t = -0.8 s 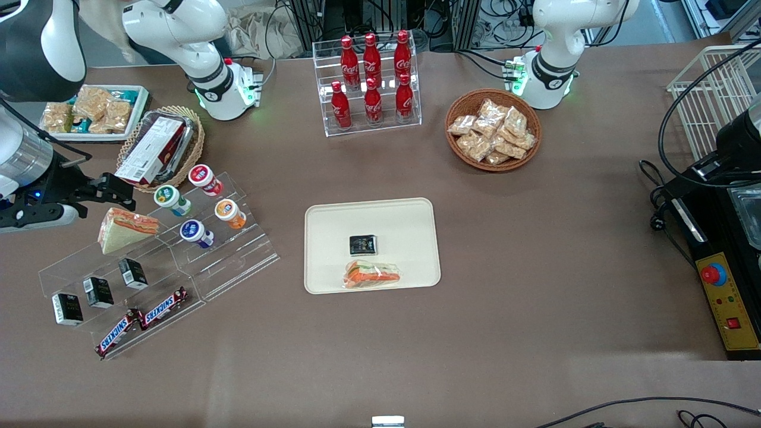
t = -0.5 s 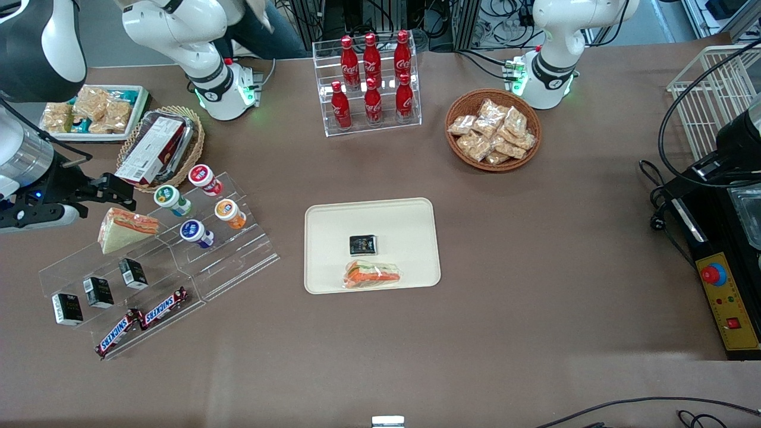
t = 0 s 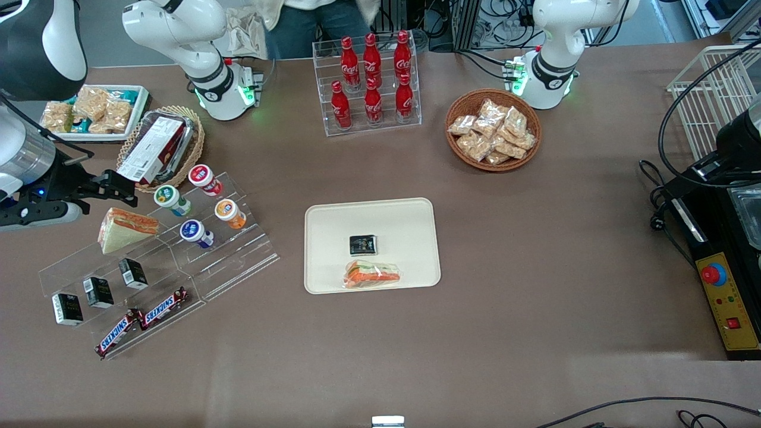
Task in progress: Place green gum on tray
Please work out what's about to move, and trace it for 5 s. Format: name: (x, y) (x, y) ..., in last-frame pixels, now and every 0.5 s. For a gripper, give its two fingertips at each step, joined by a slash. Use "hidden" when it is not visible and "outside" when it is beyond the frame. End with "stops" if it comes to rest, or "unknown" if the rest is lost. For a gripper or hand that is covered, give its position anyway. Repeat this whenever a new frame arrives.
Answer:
gripper: (92, 209)/(135, 203) (96, 200)/(138, 190) (111, 197)/(150, 184) (130, 198)/(165, 183) (141, 199)/(173, 182) (146, 200)/(178, 184) (149, 203)/(180, 187) (154, 205)/(179, 192) (158, 204)/(177, 195) (150, 206)/(170, 196) (146, 201)/(169, 192)

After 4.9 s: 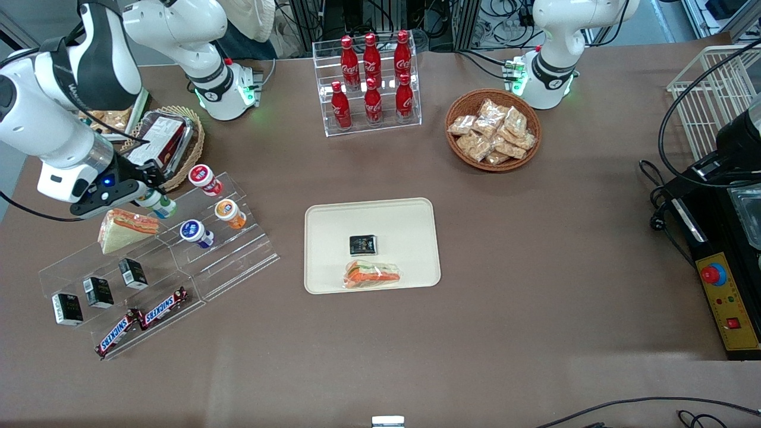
green-lidded gum bottle: (156, 201) (217, 198) (275, 196) (319, 203) (319, 211) (319, 219) stops
gripper: (142, 202)/(165, 192) (196, 193)/(219, 186) (259, 189)/(282, 186) (311, 195)/(331, 196) (312, 207)/(332, 208) (308, 217)/(328, 218) (312, 219)/(331, 220) (313, 220)/(332, 221) (307, 219)/(337, 221) (303, 223)/(335, 224) (269, 211)/(306, 210)

